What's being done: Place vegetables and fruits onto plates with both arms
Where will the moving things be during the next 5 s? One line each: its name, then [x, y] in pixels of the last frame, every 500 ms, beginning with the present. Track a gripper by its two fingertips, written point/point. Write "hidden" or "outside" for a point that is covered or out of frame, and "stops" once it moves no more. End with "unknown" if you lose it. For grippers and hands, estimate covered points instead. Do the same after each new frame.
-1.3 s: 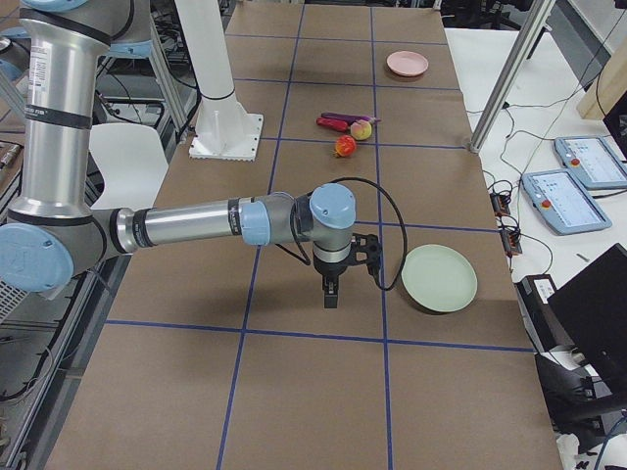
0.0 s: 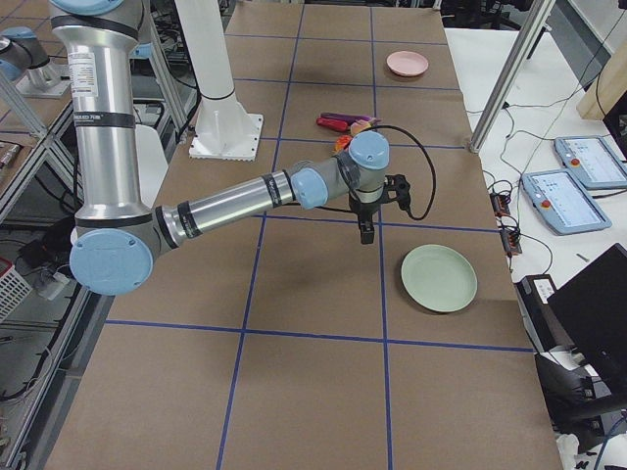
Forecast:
red pomegranate: [345, 146] [345, 146] [345, 146] [345, 146] [345, 146] [346, 147] [356, 145] [367, 142] [387, 173] [407, 206] [423, 236]
robot's left gripper: outside outside outside/[368, 2] outside/[368, 3] outside/[367, 3] outside/[367, 3] outside/[367, 3] outside/[368, 3] [382, 1]/[377, 9] [389, 19]/[387, 26] [387, 51]/[386, 57]
robot's right gripper: [360, 213]/[365, 241] [366, 167]/[369, 190] [356, 137]/[354, 156] [352, 127]/[349, 143] [345, 132]/[343, 147] [344, 139]/[342, 153] [345, 143]/[343, 155] [363, 138]/[362, 150] [387, 160]/[391, 174] [405, 196]/[413, 214] [420, 233]/[430, 253]

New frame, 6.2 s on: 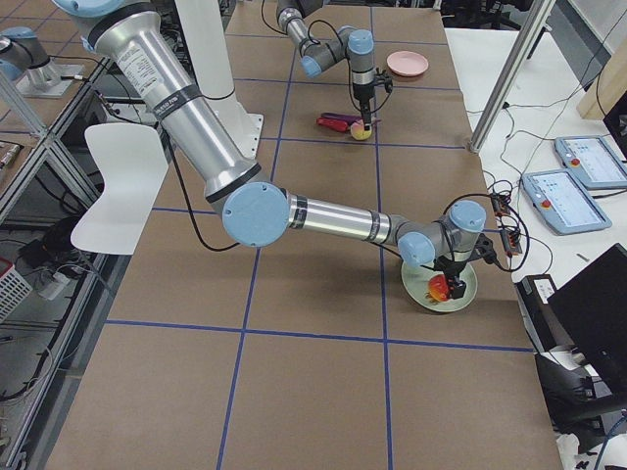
robot's left gripper: [365, 116]/[367, 129] [367, 114]/[369, 127] [370, 111]/[370, 125] [365, 114]/[365, 127] [365, 114]/[365, 127] [369, 106]/[369, 118] [365, 100]/[363, 112] [360, 106]/[359, 115] [352, 112]/[350, 121] [349, 115]/[348, 124] [349, 118]/[348, 123]
robot's right gripper: [437, 271]/[449, 296] [441, 263]/[453, 288] [441, 261]/[453, 286] stops

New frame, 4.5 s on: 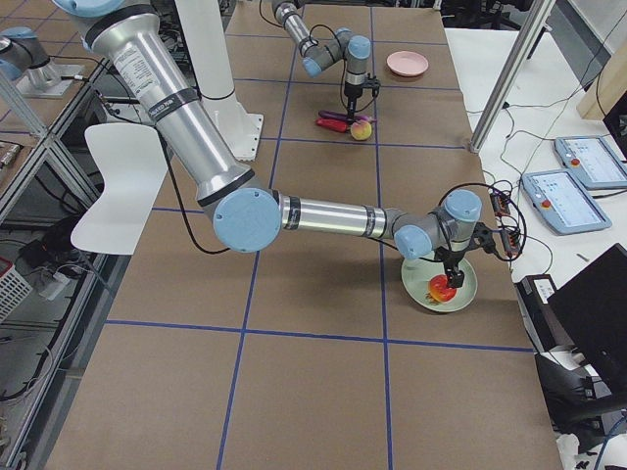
yellow-pink peach: [361, 129] [361, 129] [361, 129] [361, 129] [361, 129] [361, 129] [361, 129] [361, 129] [361, 129] [362, 129] [388, 135]
purple eggplant: [347, 117] [347, 117] [362, 102] [376, 87] [388, 73] [400, 58] [409, 50] [409, 55] stops
robot's left gripper: [349, 115]/[348, 124] [349, 118]/[348, 123] [358, 109]/[358, 113] [382, 85]/[381, 89] [400, 64]/[398, 68] [409, 48]/[407, 52] [413, 46]/[411, 51] stops
robot's right gripper: [438, 260]/[449, 285] [437, 260]/[449, 285] [439, 253]/[450, 278] [431, 212]/[439, 236] [408, 164]/[415, 185] [393, 128]/[397, 146] [387, 107]/[388, 123] [368, 111]/[369, 124] [358, 122]/[359, 135] [358, 125]/[360, 134] [376, 122]/[379, 134]

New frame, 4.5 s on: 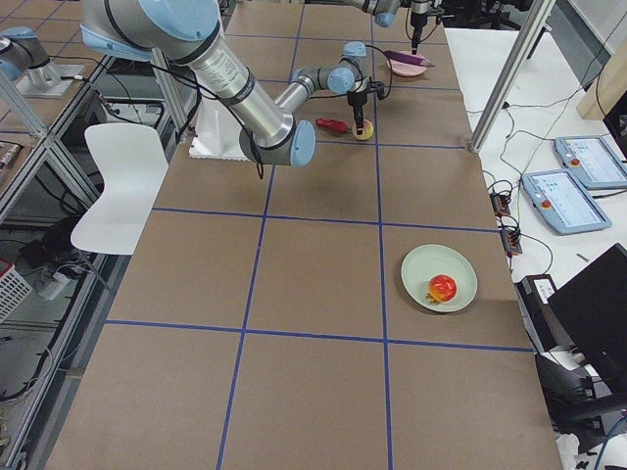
yellow-pink peach: [362, 129] [389, 135] [412, 155] [426, 204] [440, 252] [427, 267] [416, 276] [414, 271] stops
red chili pepper: [334, 124] [334, 124] [334, 124] [334, 124] [334, 124] [334, 124] [334, 125] [334, 125] [340, 119] [350, 110] [370, 95]
robot's left gripper: [416, 44]/[413, 54] [416, 44]/[414, 54] [402, 66]/[403, 75] [382, 88]/[383, 96] [363, 98]/[364, 108] [345, 107]/[346, 118] [331, 117]/[330, 128] [330, 119]/[328, 130] [329, 122]/[328, 127] [349, 106]/[348, 109] [386, 70]/[385, 74]
robot's right gripper: [359, 124]/[360, 134] [378, 123]/[381, 134] [410, 144]/[417, 158] [429, 189]/[439, 205] [432, 242]/[444, 261] [427, 256]/[441, 279] [429, 252]/[443, 277] [429, 252]/[444, 276] [429, 251]/[444, 276] [431, 246]/[445, 270] [430, 222]/[441, 247]

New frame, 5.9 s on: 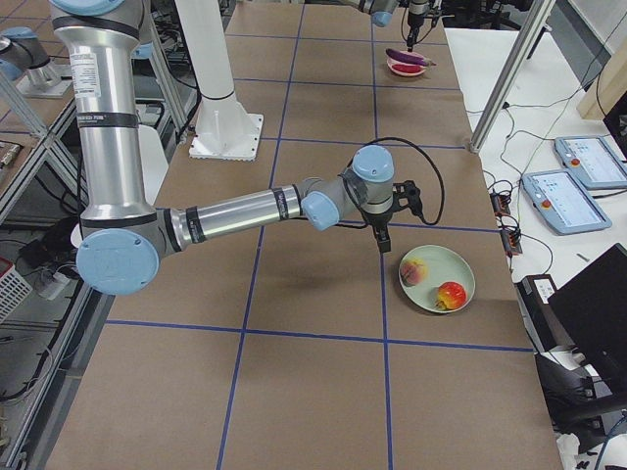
robot's left gripper: [412, 44]/[409, 51] [412, 37]/[407, 47] [408, 12]/[404, 20] outside outside outside stops
robot's right gripper: [376, 221]/[384, 249] [351, 235]/[355, 265] [334, 261]/[339, 293] [337, 269]/[339, 301] [340, 269]/[343, 301] stops

